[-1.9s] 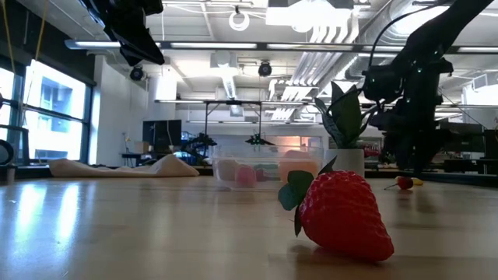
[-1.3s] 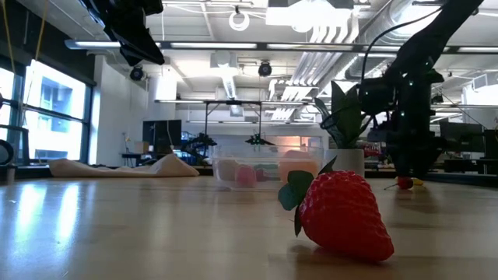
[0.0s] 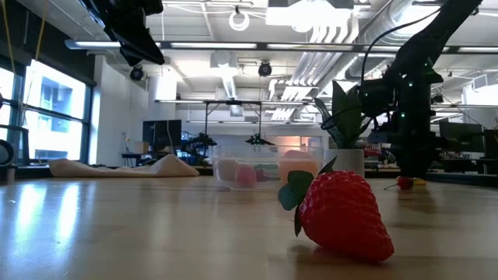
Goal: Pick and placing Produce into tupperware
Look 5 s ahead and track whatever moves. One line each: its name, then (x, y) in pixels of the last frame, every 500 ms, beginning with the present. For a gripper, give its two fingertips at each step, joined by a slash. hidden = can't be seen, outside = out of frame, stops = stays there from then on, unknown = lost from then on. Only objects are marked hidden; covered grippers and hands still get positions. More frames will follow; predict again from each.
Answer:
small yellow toy corn: (416, 181) (410, 175) (401, 143) (381, 71) (338, 36) (299, 81) (269, 142) (275, 162) hidden hidden hidden
robot's right gripper: (406, 186)/(413, 186) (407, 186)/(412, 186) (393, 149)/(396, 149) (381, 75)/(383, 76) (320, 4)/(321, 7) (295, 86)/(296, 88) (272, 149)/(273, 151) (271, 163)/(272, 164) (270, 161)/(272, 163) (304, 82)/(305, 87) (386, 95)/(385, 98)

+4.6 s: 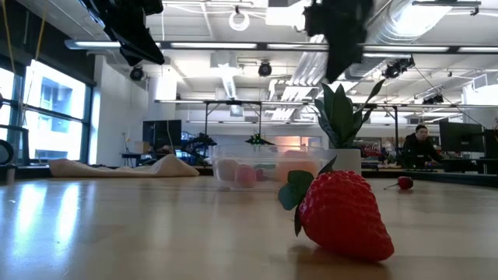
red cherry with stem: (405, 183) (405, 183) (405, 183) (404, 183) (402, 183) (401, 183) (400, 183) (392, 175) (347, 121) (286, 55) (278, 130)
robot's right gripper: (326, 80)/(328, 84) (400, 114)/(398, 117) (414, 155)/(405, 155) (400, 162)/(392, 162) (405, 178)/(398, 178) (403, 189)/(396, 189) (402, 189)/(395, 189) (400, 189)/(396, 189) (340, 120)/(338, 121) (281, 51)/(281, 55) (280, 141)/(278, 144)

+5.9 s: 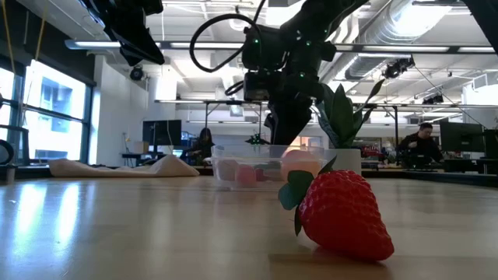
robot's right gripper: (274, 159)/(272, 162) (271, 144)/(270, 147) (322, 79)/(322, 84) (400, 114)/(398, 122) (345, 156)/(344, 160) (330, 175)/(329, 181) (324, 190)/(329, 195) (327, 197)/(331, 199) (323, 196)/(323, 196) (327, 200)/(324, 199) (326, 200)/(324, 199)

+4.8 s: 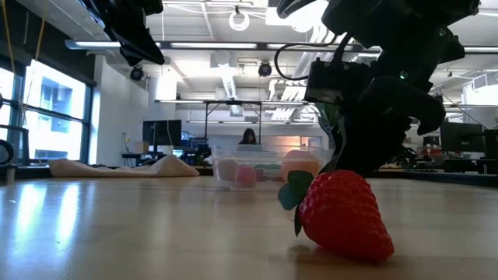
red cherry with stem: hidden hidden (296, 141) (259, 89) (285, 141) (291, 152) (292, 155) (294, 157) (295, 159) hidden hidden
robot's right gripper: (326, 200)/(324, 199) (325, 199)/(324, 199) (279, 100)/(278, 103) (256, 92)/(256, 95) (282, 144)/(282, 146) (288, 156)/(289, 157) (290, 163)/(290, 165) (288, 162)/(288, 164) (287, 161)/(287, 163) (261, 106)/(262, 111) (306, 12)/(303, 24)

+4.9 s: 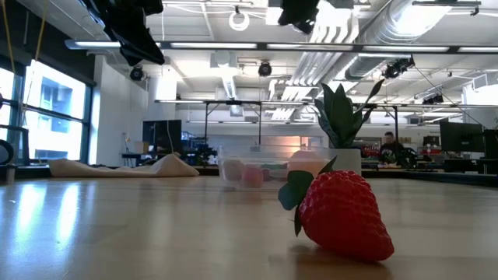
robot's right gripper: (280, 15)/(277, 27) (440, 10)/(436, 22) outside outside outside outside outside outside outside outside outside

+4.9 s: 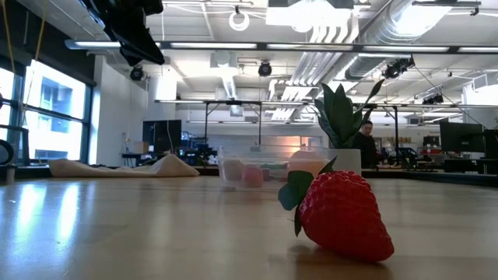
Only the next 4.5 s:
orange toy carrot: hidden hidden hidden hidden hidden hidden (252, 107) (260, 142) (259, 155) (258, 155)
robot's right gripper: outside outside outside outside outside outside/(250, 4) (244, 119)/(247, 127) (255, 147)/(257, 153) (254, 164)/(256, 168) (254, 163)/(256, 168)

